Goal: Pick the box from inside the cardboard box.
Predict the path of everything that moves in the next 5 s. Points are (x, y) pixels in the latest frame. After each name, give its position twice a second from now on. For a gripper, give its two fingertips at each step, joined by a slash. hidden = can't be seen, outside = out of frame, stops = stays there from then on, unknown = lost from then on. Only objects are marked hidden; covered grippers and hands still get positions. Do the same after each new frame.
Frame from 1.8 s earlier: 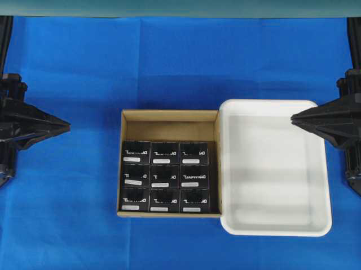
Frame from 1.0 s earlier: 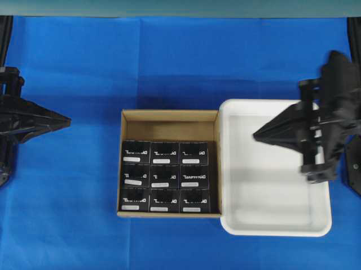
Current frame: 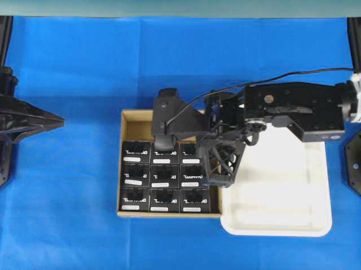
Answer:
small black box with white label: (194, 153) (194, 153) (194, 153) (194, 153) (194, 150) (193, 141) (193, 142) (194, 143) (194, 142) (193, 140) (196, 124)
robot's left gripper: (45, 112)/(45, 112) (37, 111)/(37, 111) (37, 111)/(37, 111) (35, 110)/(35, 110) stops
robot's right gripper: (199, 157)/(199, 151) (194, 169)/(194, 130) (191, 164)/(190, 128) (192, 169)/(191, 133) (192, 167)/(191, 132) (192, 154)/(191, 119) (189, 160)/(186, 124) (190, 161)/(186, 127) (191, 161)/(187, 128) (189, 153)/(186, 132) (190, 141)/(187, 118)

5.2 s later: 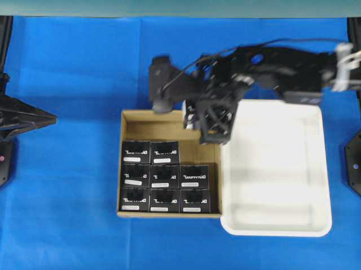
small black box with white label: (199, 116) (246, 111) (251, 124) (245, 127) stops
robot's right gripper: (195, 127)/(193, 103) (242, 122)/(241, 97) (249, 136)/(248, 113) (241, 140)/(241, 119) (241, 138)/(241, 117) (235, 142)/(235, 109) (234, 137)/(237, 102) (242, 120)/(245, 81) (256, 118)/(260, 77) (272, 112)/(278, 68) (281, 118)/(287, 74)

